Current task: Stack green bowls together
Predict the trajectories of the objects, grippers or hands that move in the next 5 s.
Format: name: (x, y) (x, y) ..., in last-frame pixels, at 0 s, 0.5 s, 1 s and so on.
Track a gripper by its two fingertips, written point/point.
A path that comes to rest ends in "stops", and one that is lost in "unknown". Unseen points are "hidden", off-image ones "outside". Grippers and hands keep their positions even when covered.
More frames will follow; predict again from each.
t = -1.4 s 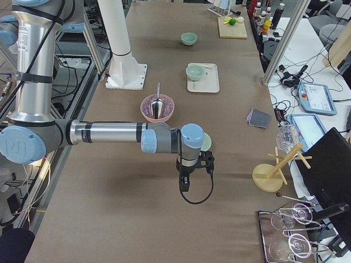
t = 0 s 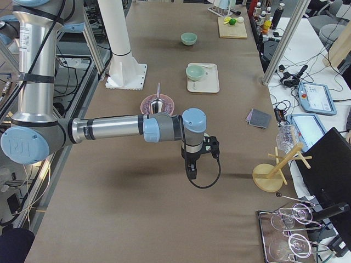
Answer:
robot's left gripper: outside outside outside outside (199, 1)/(195, 4) (200, 12)/(198, 15) (197, 23)/(196, 27) (194, 30)/(193, 33) (193, 32)/(192, 34) stops
robot's right gripper: (191, 155)/(194, 173) (199, 148)/(205, 164) (197, 151)/(204, 168) (198, 142)/(203, 158) (199, 125)/(201, 140) (199, 127)/(199, 140) (198, 131)/(200, 145) stops

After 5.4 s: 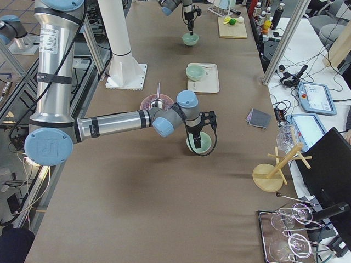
light green bowl: (190, 39) (191, 46) (191, 52) (193, 57) (195, 62) (197, 67) (196, 69) stops
robot's left gripper: (192, 34)/(192, 34) (193, 33)/(193, 33) (193, 44)/(193, 44) (190, 53)/(190, 53) (194, 59)/(194, 59) (196, 62)/(196, 62) (196, 62)/(196, 62) (195, 63)/(195, 63) stops

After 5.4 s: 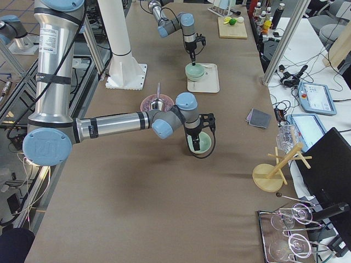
robot's left gripper: (194, 64)/(194, 65) (194, 65)/(194, 65) (194, 65)/(194, 65) (194, 64)/(195, 66) (195, 56)/(197, 61) (197, 35)/(196, 40) (196, 11)/(197, 14) (194, 5)/(194, 8) stops
robot's right gripper: (197, 135)/(198, 149) (197, 135)/(198, 149) (197, 135)/(198, 149) (197, 135)/(198, 149) (197, 135)/(199, 150) (196, 142)/(199, 157) (200, 145)/(203, 159) (202, 146)/(204, 159) (201, 146)/(203, 156) (201, 147)/(202, 156) (200, 149)/(201, 155)

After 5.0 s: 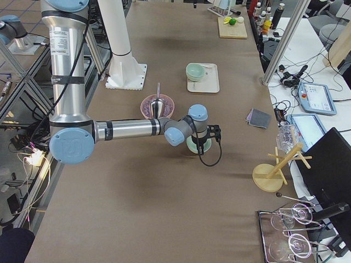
light green bowl: (199, 142) (198, 142) (200, 134) (206, 111) (209, 91) (204, 82) (199, 72) (197, 68) stops
robot's right gripper: (200, 148)/(201, 155) (199, 151)/(199, 155) (200, 148)/(200, 149) (209, 122)/(209, 123) (208, 87)/(207, 88) (201, 75)/(200, 75) (195, 73)/(195, 73) (192, 72)/(191, 73) (192, 74)/(192, 75) stops

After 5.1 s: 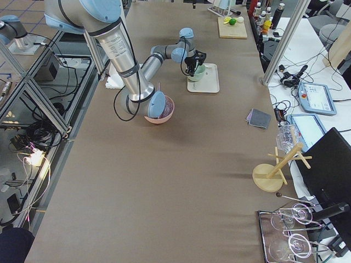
robot's left gripper: (193, 5)/(193, 8) (193, 5)/(193, 8) (192, 6)/(192, 10) (189, 1)/(188, 5) outside outside outside stops
robot's right gripper: (193, 75)/(192, 77) (197, 69)/(194, 77) (205, 77)/(204, 87) (208, 94)/(209, 105) (206, 123)/(209, 136) (184, 161)/(185, 177) (175, 170)/(174, 188) (176, 163)/(174, 181) (176, 162)/(174, 180) stops

